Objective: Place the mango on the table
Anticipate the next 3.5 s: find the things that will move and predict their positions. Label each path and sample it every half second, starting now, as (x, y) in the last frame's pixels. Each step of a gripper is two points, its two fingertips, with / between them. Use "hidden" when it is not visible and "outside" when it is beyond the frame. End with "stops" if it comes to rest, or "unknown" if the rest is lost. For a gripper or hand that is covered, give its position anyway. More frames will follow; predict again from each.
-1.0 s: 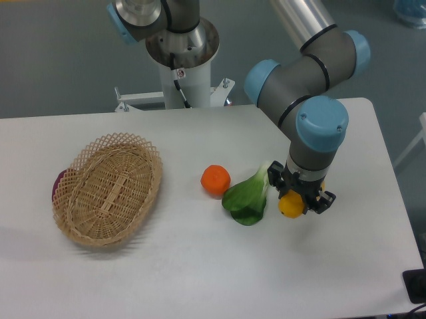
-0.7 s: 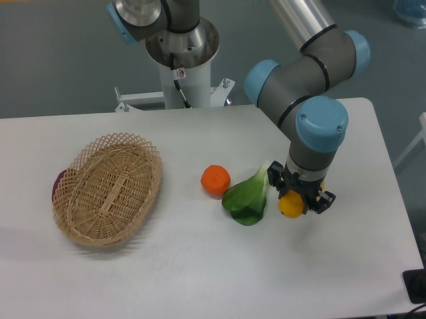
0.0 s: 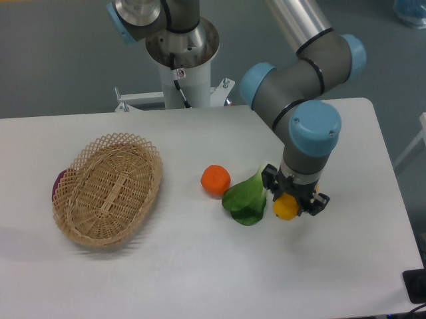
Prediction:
yellow mango: (296, 198) (258, 213) (226, 232) (229, 239) (231, 244) (233, 248) (235, 251) (235, 251)
gripper: (297, 209)/(283, 201) (258, 224)/(244, 217) (227, 246)/(213, 240) (221, 252)/(206, 245) (238, 261)/(220, 253) (248, 267)/(214, 251) (277, 259)/(241, 243) (306, 232)/(269, 214)

